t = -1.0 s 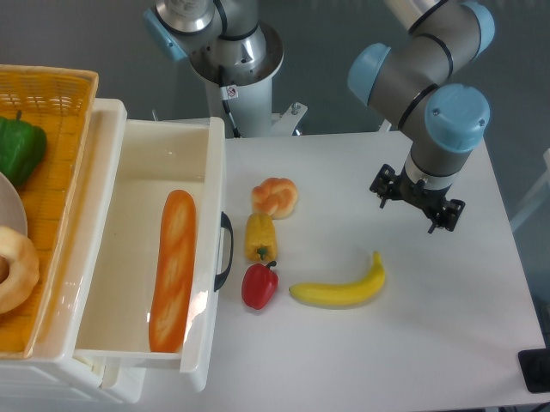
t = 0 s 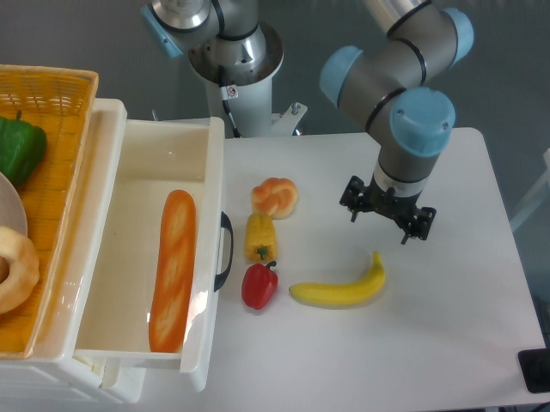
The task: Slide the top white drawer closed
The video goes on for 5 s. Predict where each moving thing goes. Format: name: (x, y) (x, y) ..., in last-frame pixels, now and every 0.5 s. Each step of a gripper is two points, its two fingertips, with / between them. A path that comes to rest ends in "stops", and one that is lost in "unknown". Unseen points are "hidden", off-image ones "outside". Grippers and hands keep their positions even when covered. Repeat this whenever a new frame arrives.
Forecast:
white drawer with black handle: (153, 249) (153, 249) (153, 249) (153, 249) (153, 249) (149, 249) (137, 248) (120, 247) (101, 246) (88, 246) (77, 245)
orange baguette: (173, 271) (173, 271) (173, 271) (173, 271) (173, 271) (168, 271) (156, 270) (133, 270) (110, 269) hidden hidden
gripper: (404, 238)/(358, 218) (371, 240)/(328, 226) (303, 256)/(299, 255) (270, 254)/(270, 254) (244, 259)/(244, 259) (231, 258)/(231, 258) (218, 258)/(218, 258) (197, 254)/(197, 254) (172, 253)/(172, 253) (156, 251)/(156, 251) (141, 250)/(141, 250)

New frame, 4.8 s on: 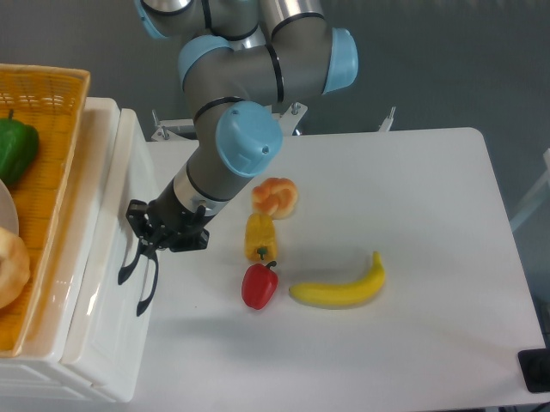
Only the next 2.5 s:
gripper: (145, 250)/(145, 250) (147, 253)/(137, 249) (223, 255)/(172, 238) (325, 238)/(273, 226) (402, 219)/(352, 202) (435, 220)/(391, 195)

